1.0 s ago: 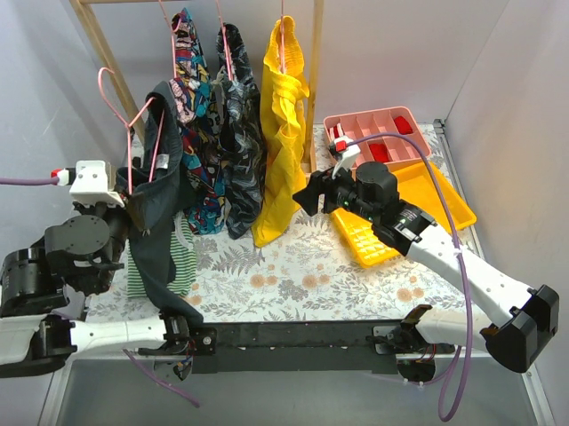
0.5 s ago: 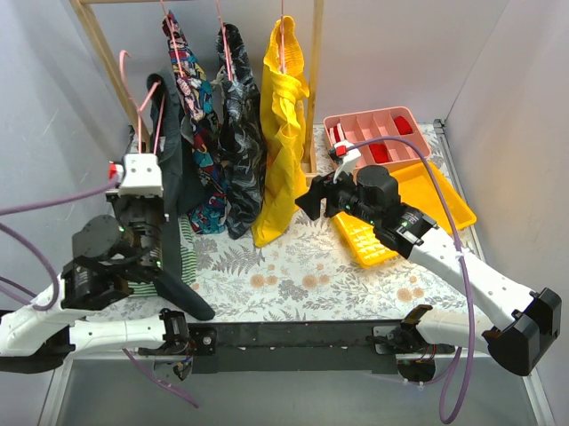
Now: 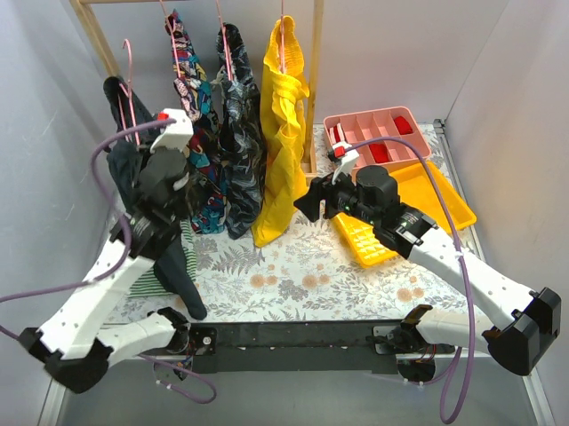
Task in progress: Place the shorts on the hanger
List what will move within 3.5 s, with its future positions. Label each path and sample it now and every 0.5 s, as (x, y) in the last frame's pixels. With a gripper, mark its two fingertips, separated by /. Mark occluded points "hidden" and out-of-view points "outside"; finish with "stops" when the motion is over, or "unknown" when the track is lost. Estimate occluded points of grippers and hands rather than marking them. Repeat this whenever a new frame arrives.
dark grey shorts: (153, 195) (165, 176) (158, 148) (162, 132) (166, 131) stops
pink wire hanger: (128, 108) (142, 91) (128, 64) (139, 47) (148, 44) stops
robot's left gripper: (131, 154)/(135, 154) (140, 135)/(144, 135) (126, 106)/(130, 105) (133, 83)/(137, 83) (142, 79)/(146, 79) (110, 76)/(152, 70) (231, 106)/(274, 113) (275, 229)/(308, 242)
robot's right gripper: (294, 202)/(312, 191) (296, 203)/(314, 192) (295, 205)/(312, 194) (291, 205)/(307, 194) (289, 207)/(304, 196) (289, 207)/(304, 195) (308, 198)/(329, 187) (339, 221)/(367, 215)

